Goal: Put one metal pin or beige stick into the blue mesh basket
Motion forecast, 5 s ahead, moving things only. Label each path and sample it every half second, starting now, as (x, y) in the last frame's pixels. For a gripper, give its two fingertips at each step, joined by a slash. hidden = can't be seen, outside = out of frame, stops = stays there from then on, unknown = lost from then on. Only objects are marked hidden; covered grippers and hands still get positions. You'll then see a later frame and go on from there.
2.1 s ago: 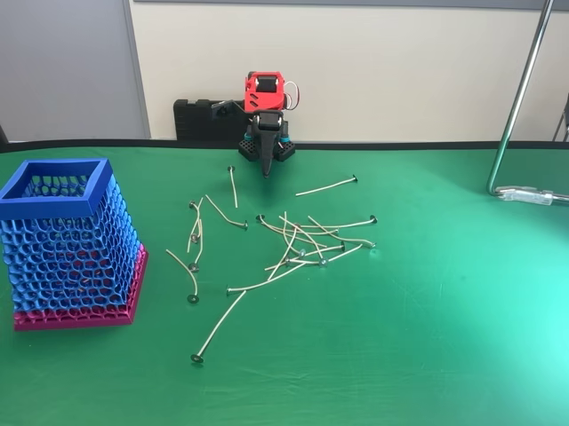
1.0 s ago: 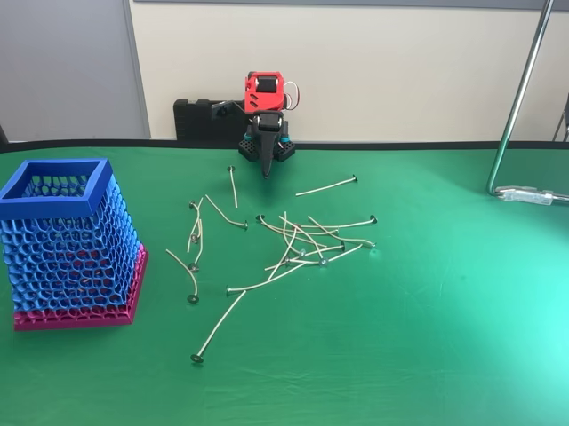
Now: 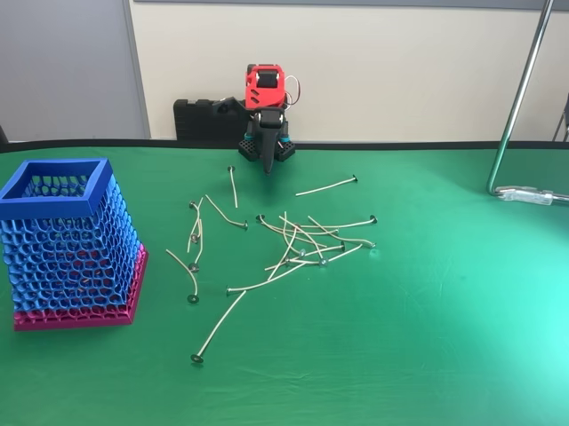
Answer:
gripper: (269, 176)/(269, 176) (271, 161)/(271, 161) (259, 153)/(259, 153) (245, 172)/(245, 172) (246, 177)/(246, 177) (258, 197)/(256, 205) (266, 205)/(266, 216) (260, 209)/(259, 220) (260, 211)/(258, 221) (263, 211)/(263, 220) (263, 212)/(263, 220)

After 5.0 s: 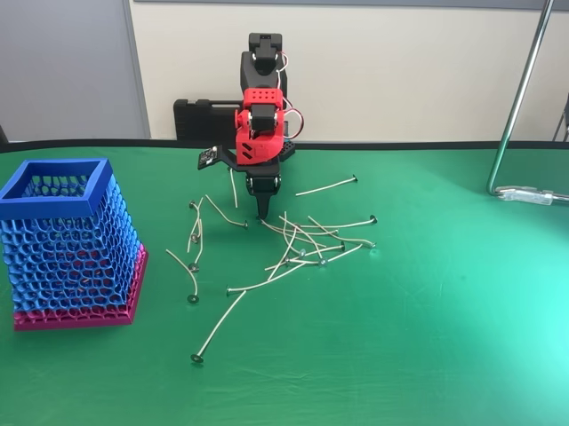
beige wick with metal base: (291, 234) (285, 232) (285, 232) (284, 226) (262, 163) (235, 84) (199, 42) (149, 55) (100, 67) (77, 108) (59, 115)
beige wick with metal base: (285, 252) (285, 252) (285, 252) (284, 249) (268, 252) (249, 256) (237, 258) stops
gripper: (263, 212)/(263, 220) (259, 213)/(259, 217) (259, 214)/(259, 216) (258, 213)/(258, 214) (254, 172)/(254, 172) (219, 110)/(219, 110) (161, 39)/(161, 39) (106, 62)/(106, 62) (66, 91)/(66, 91) (44, 118)/(44, 118) (29, 127)/(29, 127)

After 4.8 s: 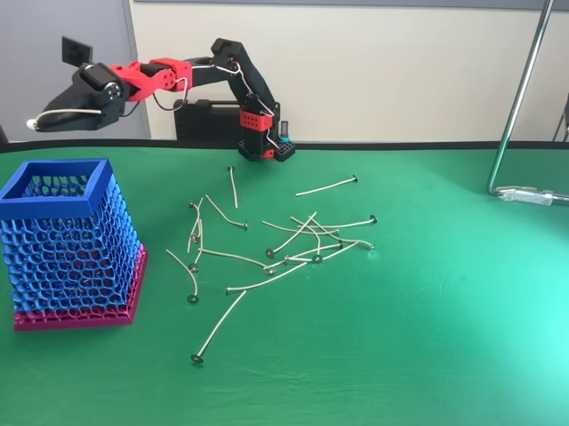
beige wick with metal base: (63, 114) (53, 116) (53, 126) hidden hidden hidden hidden hidden hidden hidden hidden
gripper: (32, 125)/(32, 124) (21, 124)/(21, 124) (21, 131)/(21, 130) (18, 132)/(14, 104) (33, 146)/(32, 142) (71, 103)/(71, 103) (166, 96)/(166, 96) (244, 128)/(244, 128) (257, 150)/(257, 150) (257, 172)/(257, 172) (258, 177)/(258, 177)

